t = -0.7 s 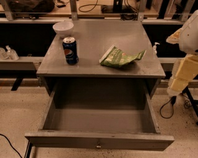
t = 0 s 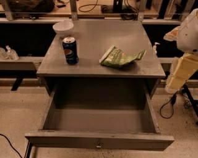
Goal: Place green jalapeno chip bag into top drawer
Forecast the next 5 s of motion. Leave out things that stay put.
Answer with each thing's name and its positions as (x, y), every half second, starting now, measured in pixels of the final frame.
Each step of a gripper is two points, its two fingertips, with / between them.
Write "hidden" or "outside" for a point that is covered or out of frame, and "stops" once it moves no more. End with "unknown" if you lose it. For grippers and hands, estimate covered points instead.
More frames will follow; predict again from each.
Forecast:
green jalapeno chip bag: (120, 57) (120, 57) (120, 57) (120, 57) (120, 57) (120, 57) (121, 58) (123, 59) (128, 61) (124, 65) (112, 77)
robot gripper with yellow fingers: (164, 38)/(169, 91) (152, 36)/(155, 86) (140, 35)/(142, 82) (131, 37)/(131, 76) (127, 48)/(126, 69) (128, 56)/(129, 62) (129, 57)/(129, 61) (129, 54)/(129, 57) (129, 46)/(130, 50) (123, 46)/(124, 51) (108, 61)/(109, 65)

